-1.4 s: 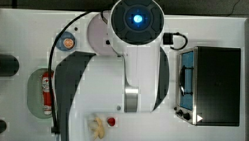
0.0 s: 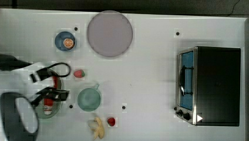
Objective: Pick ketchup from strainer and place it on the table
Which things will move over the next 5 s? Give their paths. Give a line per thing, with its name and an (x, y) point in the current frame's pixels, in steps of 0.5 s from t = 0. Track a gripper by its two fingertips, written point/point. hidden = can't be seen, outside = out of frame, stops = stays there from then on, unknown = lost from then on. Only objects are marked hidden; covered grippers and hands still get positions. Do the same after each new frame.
red ketchup bottle: (49, 92) (49, 92) (49, 92) (49, 92) (49, 92) (48, 90) (44, 85) (42, 80) (73, 66) (115, 60) (130, 70)
gripper: (63, 93)/(40, 86) (40, 98)/(17, 96) (51, 100)/(32, 100) (56, 98)/(38, 97) (59, 96)/(42, 96) (57, 93)/(45, 92) (56, 94)/(44, 93) (46, 87)/(32, 85) (77, 71)/(62, 68) (134, 63)/(120, 58) (158, 74)/(146, 68)

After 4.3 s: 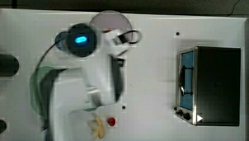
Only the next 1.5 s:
red ketchup bottle: (110, 57) (125, 66) (140, 76) hidden
gripper: (115, 63)/(101, 59) (156, 71)/(143, 65) (151, 80)/(139, 75) (140, 88)/(128, 83)

